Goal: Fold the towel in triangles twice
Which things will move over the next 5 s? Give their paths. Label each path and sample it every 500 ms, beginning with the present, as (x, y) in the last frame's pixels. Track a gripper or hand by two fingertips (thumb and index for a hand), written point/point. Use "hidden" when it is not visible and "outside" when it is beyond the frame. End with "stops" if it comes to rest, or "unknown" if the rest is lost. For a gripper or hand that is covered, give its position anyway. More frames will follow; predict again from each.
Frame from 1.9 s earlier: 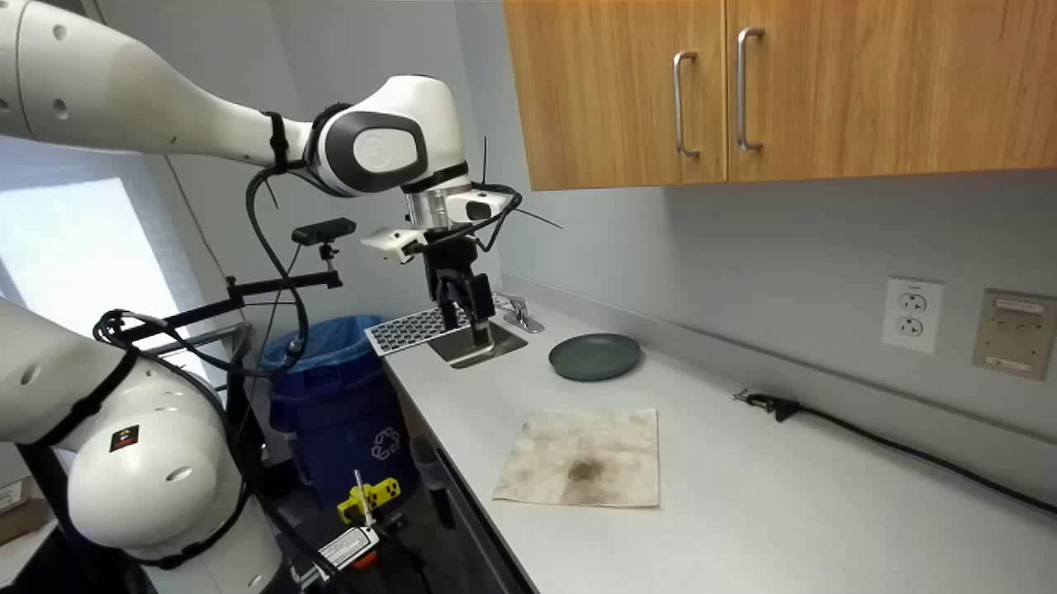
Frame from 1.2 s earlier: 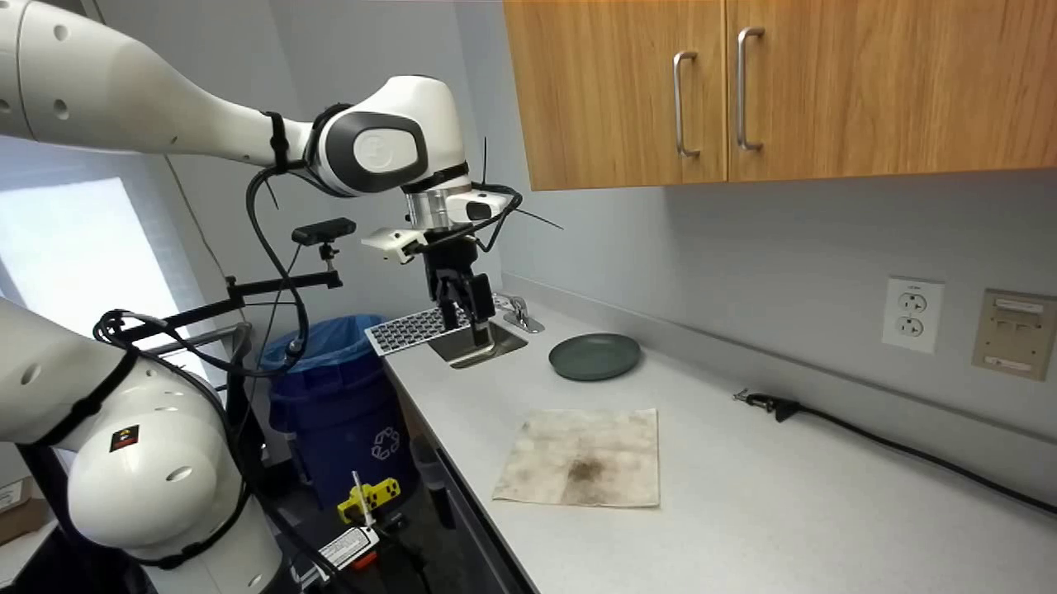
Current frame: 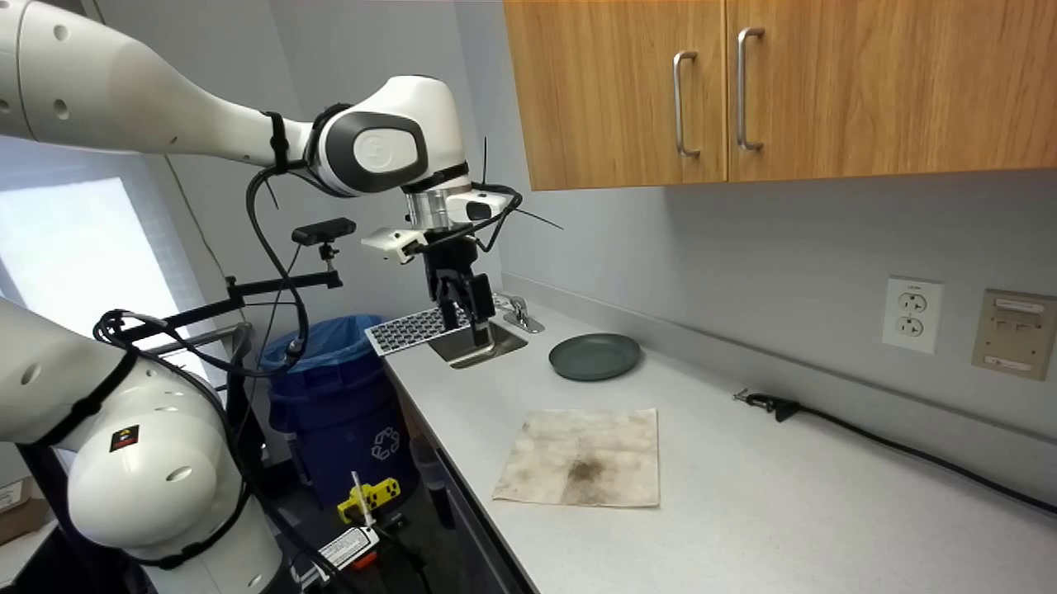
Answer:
human hand: outside outside outside outside outside outside outside (28, 483)/(43, 503) (38, 502)/(56, 521) (49, 523)/(69, 539) (60, 543)/(83, 558)
gripper: (482, 343)/(455, 330) (482, 343)/(455, 330) (495, 349)/(464, 335) (570, 401)/(526, 377) (568, 407)/(524, 382) (574, 439)/(532, 416) (591, 473)/(552, 447) (593, 472)/(555, 445) (613, 475)/(578, 442) (633, 500)/(596, 466) (648, 509)/(610, 474)

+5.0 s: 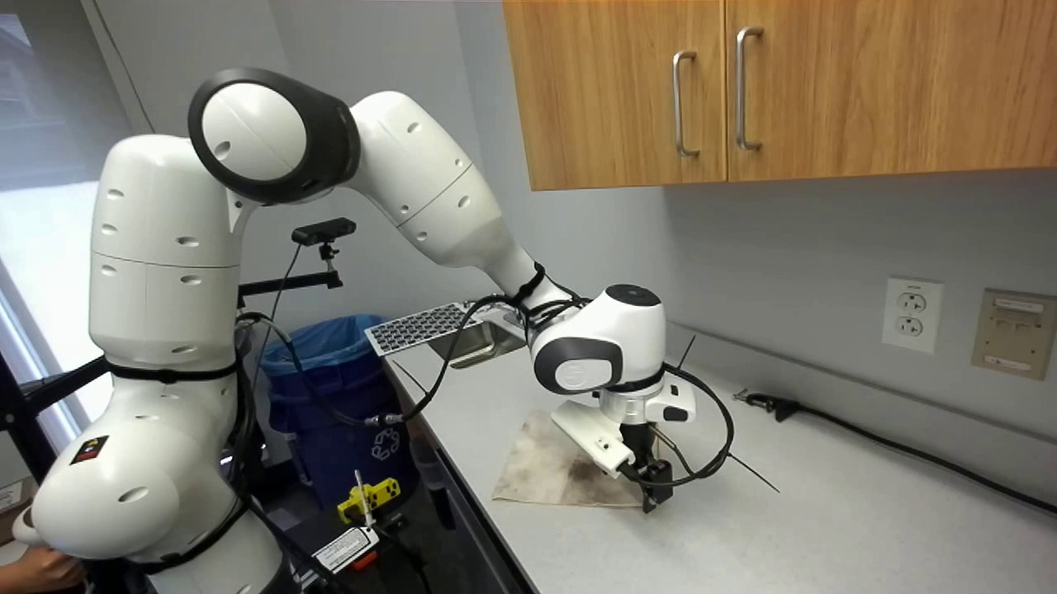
human hand: (60, 543)/(83, 558) (55, 542)/(79, 558) (50, 542)/(76, 558) (42, 534)/(67, 552) (32, 483)/(49, 503) (45, 398)/(59, 408) (53, 364)/(66, 376) (61, 349)/(74, 361) (73, 366)/(84, 378) (86, 373)/(98, 385) (99, 380)/(111, 393)
gripper: (648, 509)/(610, 474) (663, 510)/(624, 476) (664, 511)/(629, 479) (659, 506)/(641, 488) (658, 492)/(657, 492) (659, 442)/(658, 441) (617, 401)/(616, 401) (587, 379)/(587, 379) (548, 396)/(547, 396) (535, 420)/(535, 420) (545, 430)/(528, 429)

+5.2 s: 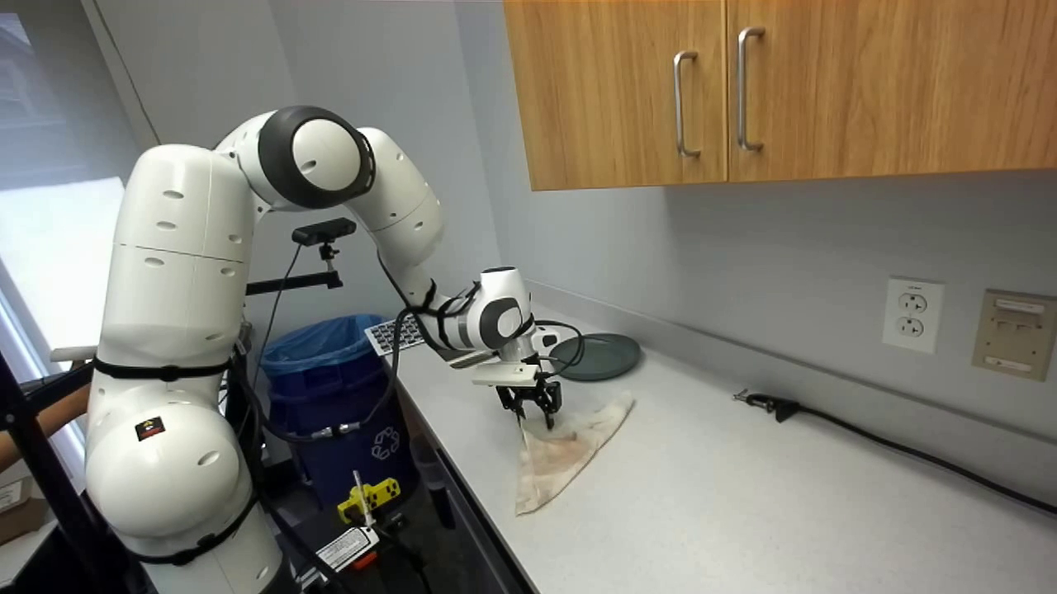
human hand: (96, 366)/(107, 380) (86, 346)/(97, 358) outside outside (16, 467)/(25, 482) (20, 469)/(31, 485) (23, 470)/(37, 488) (18, 465)/(31, 481) (7, 454)/(15, 469) outside outside
gripper: (550, 426)/(524, 424) (556, 408)/(520, 407) (557, 414)/(519, 411) (553, 465)/(515, 454) (550, 491)/(512, 476) (552, 509)/(514, 492) (547, 515)/(515, 499) (545, 505)/(534, 500) (546, 500)/(545, 499) (541, 499)/(539, 498) (537, 475)/(536, 474)

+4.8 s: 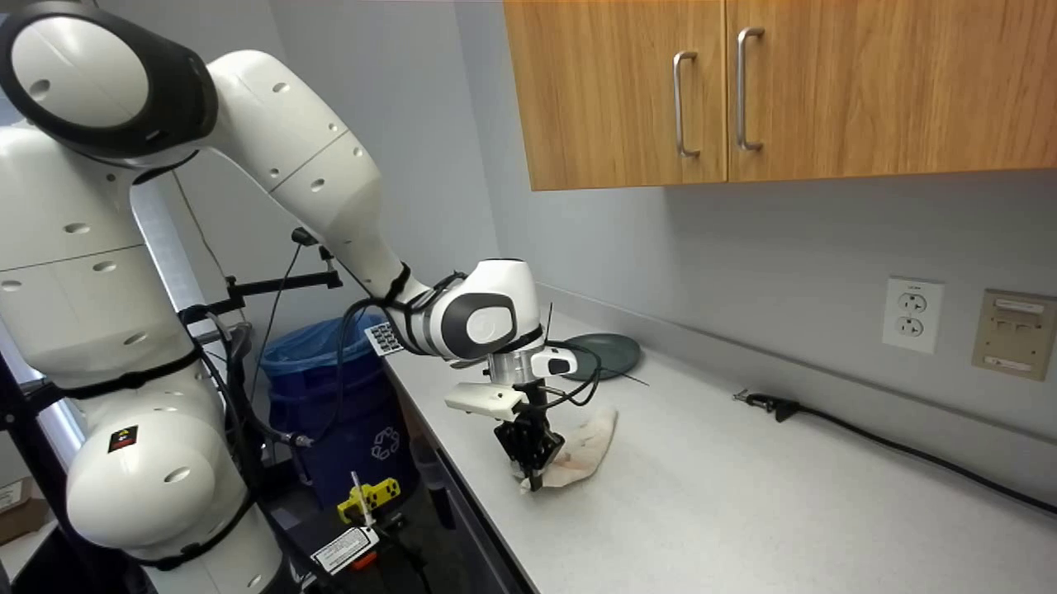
human hand: outside outside (74, 407)/(89, 423) (83, 399)/(97, 415) (94, 409)/(107, 423) (101, 419)/(114, 433) (102, 417)/(116, 432) (93, 396)/(107, 410) outside outside outside
gripper: (537, 487)/(535, 487) (550, 443)/(548, 443) (560, 432)/(559, 432) (568, 427)/(566, 427) (570, 413)/(568, 413) (588, 417)/(587, 417) (601, 419)/(591, 419) (613, 413)/(581, 415) (612, 404)/(573, 405) (587, 414)/(548, 410) (551, 387)/(515, 380)

